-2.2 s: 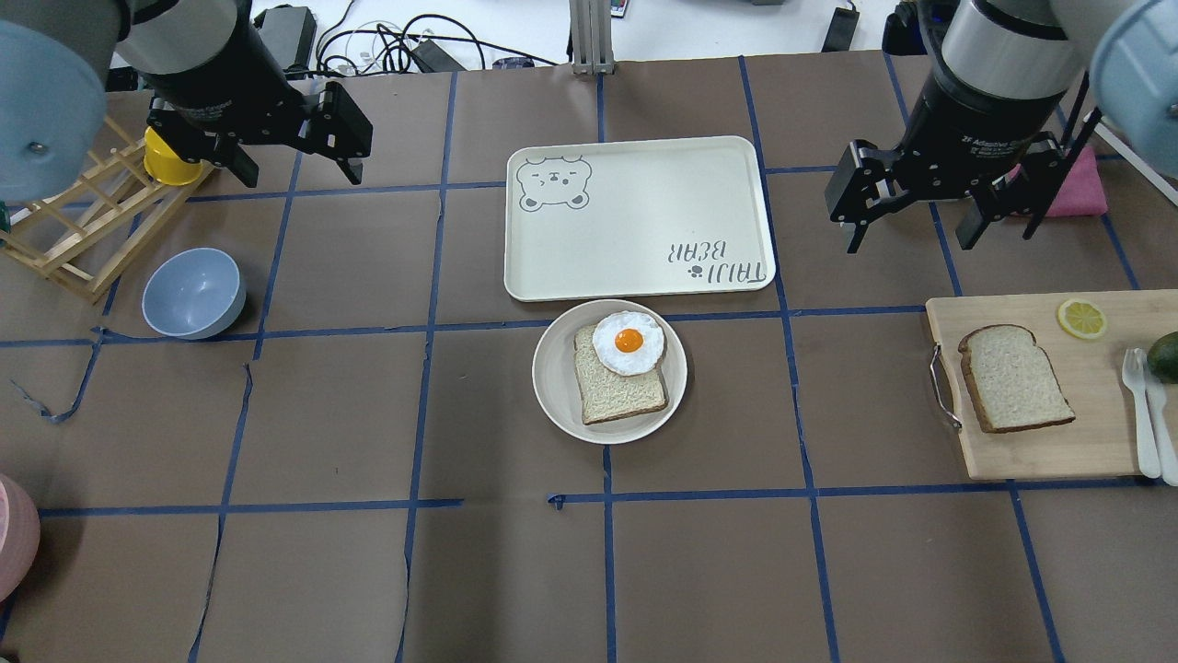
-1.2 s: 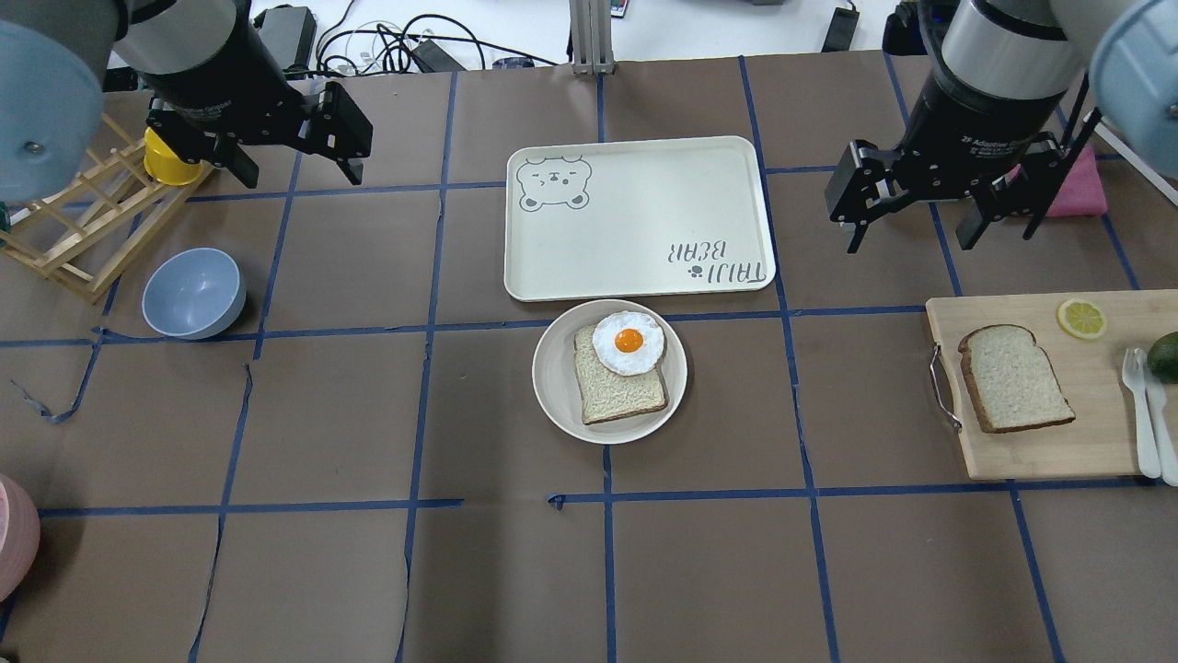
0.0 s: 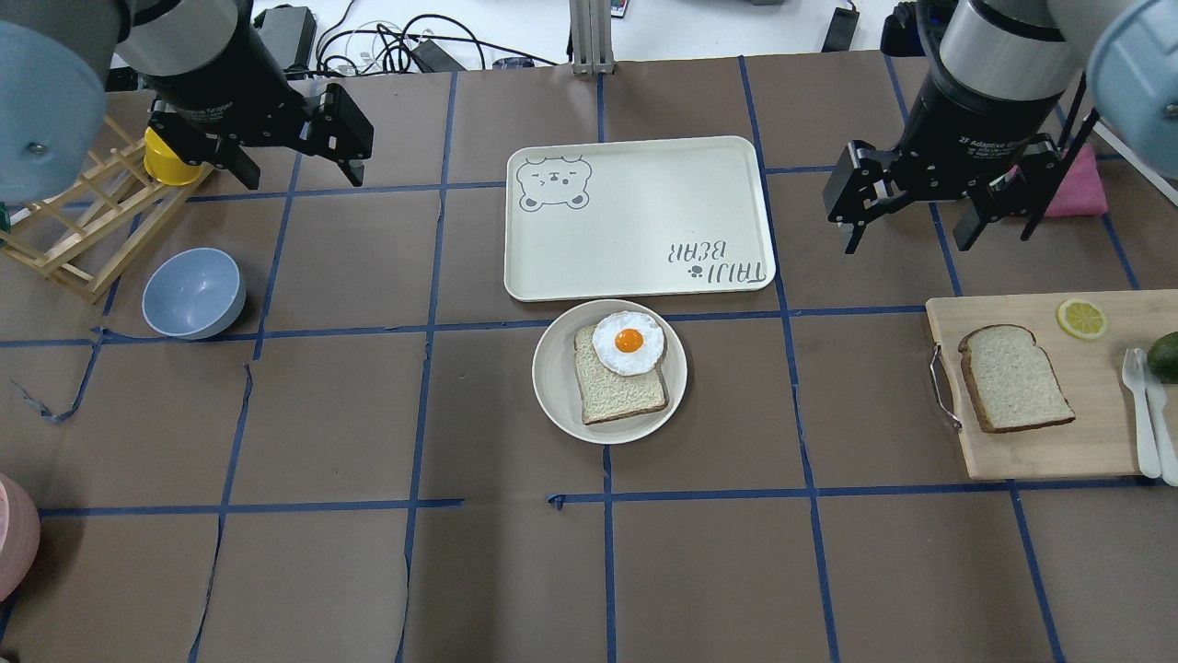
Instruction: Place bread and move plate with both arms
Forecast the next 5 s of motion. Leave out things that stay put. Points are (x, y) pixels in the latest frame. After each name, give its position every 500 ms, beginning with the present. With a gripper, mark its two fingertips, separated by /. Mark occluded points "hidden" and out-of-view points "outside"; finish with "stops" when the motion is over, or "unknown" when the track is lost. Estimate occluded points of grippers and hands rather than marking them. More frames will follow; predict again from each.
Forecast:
robot's right gripper: (851, 245)/(955, 243) (852, 246)/(956, 244) (851, 244)/(954, 242) (858, 240)/(962, 239) (907, 227)/(1012, 235) (960, 231)/(1060, 250) (970, 251)/(1045, 272) (950, 294)/(1009, 313) (947, 321)/(999, 339) (951, 330)/(997, 347) (953, 334)/(996, 349)

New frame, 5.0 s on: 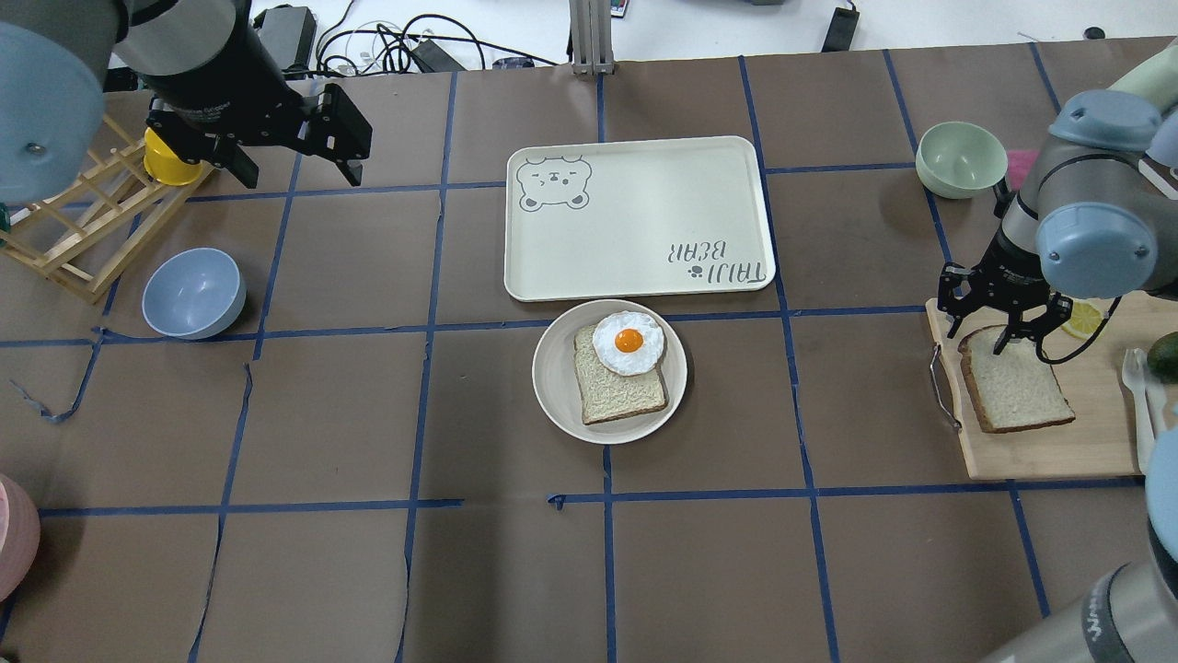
dark-crusted bread slice: (1014, 379) (1014, 381) (1017, 383) (1021, 378) (1022, 339) (908, 310) (777, 283) (661, 319) (638, 336) (632, 349) (624, 342)
robot's right gripper: (953, 333)/(996, 349) (959, 344)/(986, 354) (973, 349)/(981, 352) (982, 340)/(990, 343) (1008, 299)/(1014, 301) (966, 249)/(973, 251) (775, 235)/(781, 238) (652, 271)/(656, 275) (628, 299)/(632, 302) (627, 306)/(631, 310) (615, 290)/(627, 299)

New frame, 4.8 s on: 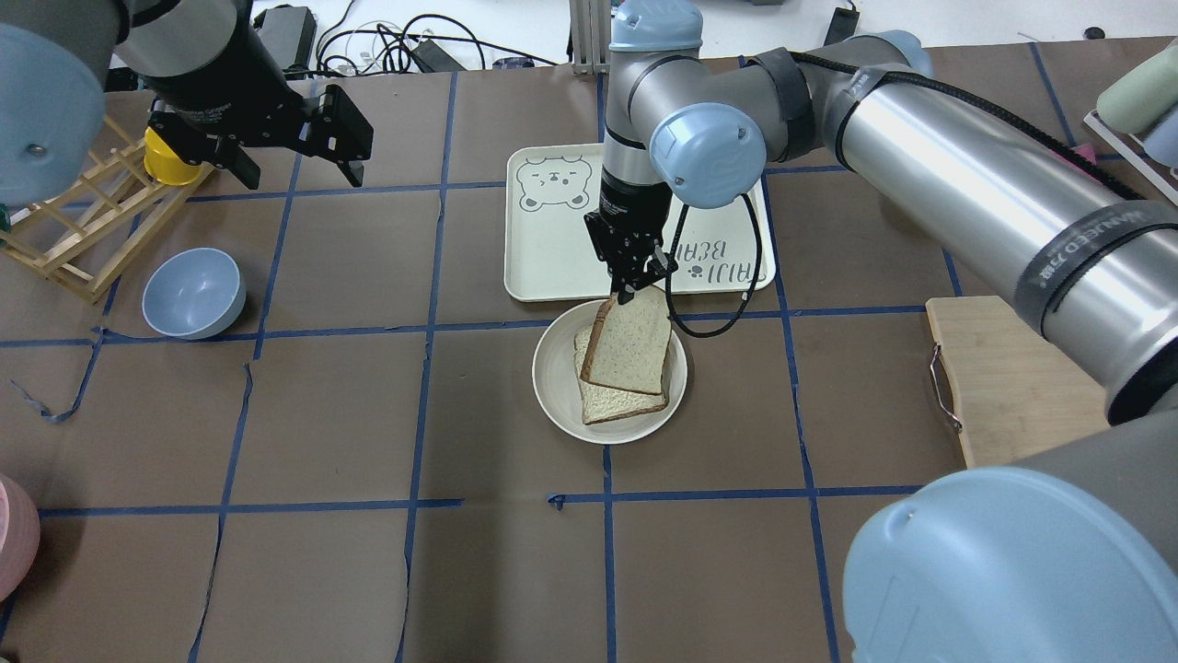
robot's left gripper: (262, 183)/(357, 179) (263, 183)/(358, 179) (263, 182)/(357, 178) (262, 182)/(357, 178) (261, 182)/(356, 178) (297, 215)/(384, 207) (435, 296)/(504, 278) (493, 344)/(557, 330) (509, 372)/(571, 359) (528, 376)/(574, 366) (527, 358)/(574, 350)
robot's right gripper: (621, 297)/(625, 300) (607, 284)/(632, 305) (619, 251)/(673, 279) (724, 176)/(803, 196) (780, 173)/(870, 180) (791, 184)/(884, 189) (794, 200)/(888, 199) (805, 227)/(895, 226) (800, 217)/(889, 217) stops

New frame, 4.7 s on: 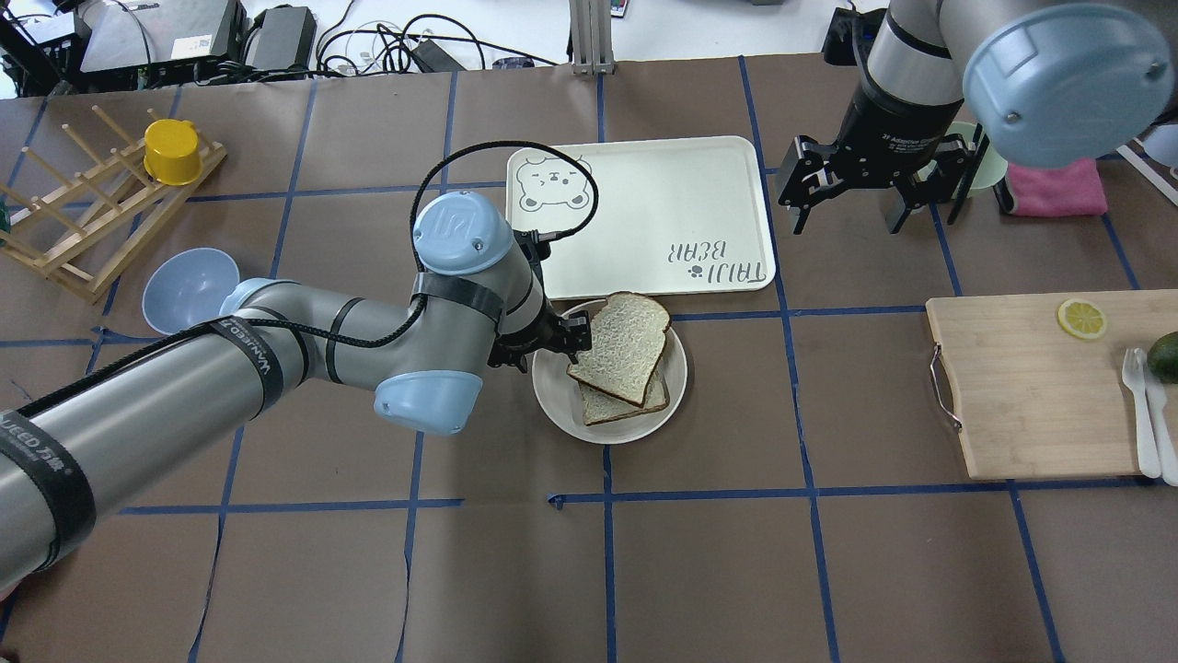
dark-crusted bread slice: (620, 348) (620, 348) (620, 348) (620, 347) (622, 342) (626, 333) (626, 321) (616, 281) (616, 209) (625, 176) (633, 177)
round white plate: (609, 372) (609, 372) (609, 372) (611, 372) (613, 366) (615, 351) (615, 341) (607, 306) (608, 234) (618, 196) (630, 196)
pale bread slice: (618, 374) (618, 374) (618, 374) (620, 374) (623, 368) (624, 355) (626, 345) (618, 309) (619, 237) (628, 200) (639, 200)
robot's left gripper: (528, 367)/(574, 358) (524, 358)/(571, 351) (514, 371)/(561, 365) (534, 380)/(556, 376) (543, 379)/(547, 378) (544, 357)/(547, 356) (544, 350)/(547, 349) (535, 321)/(537, 320) (537, 247)/(539, 246) (553, 214)/(555, 212) (568, 216)/(570, 215)
robot's right gripper: (799, 226)/(887, 226) (791, 208)/(880, 210) (796, 205)/(886, 206) (803, 212)/(894, 213) (808, 206)/(902, 208) (807, 202)/(902, 204) stops

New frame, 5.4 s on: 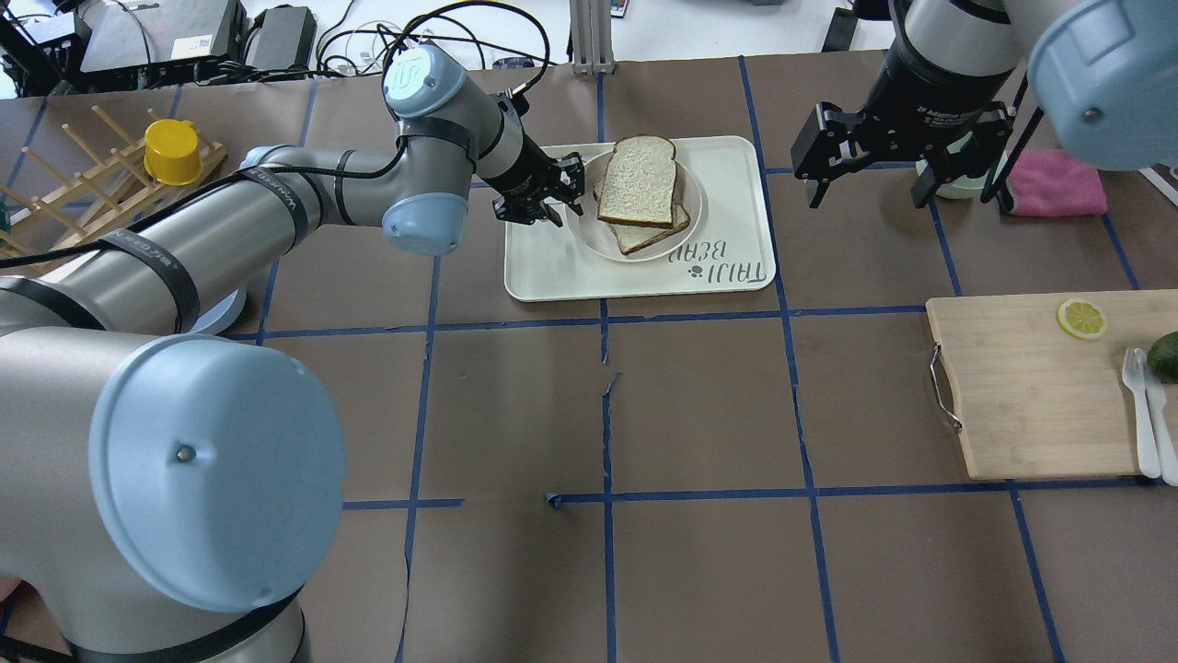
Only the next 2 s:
robot's left gripper: (564, 217)/(579, 208) (535, 189)/(581, 161) (432, 166)/(502, 152) (293, 192)/(378, 191) (292, 176)/(382, 172)

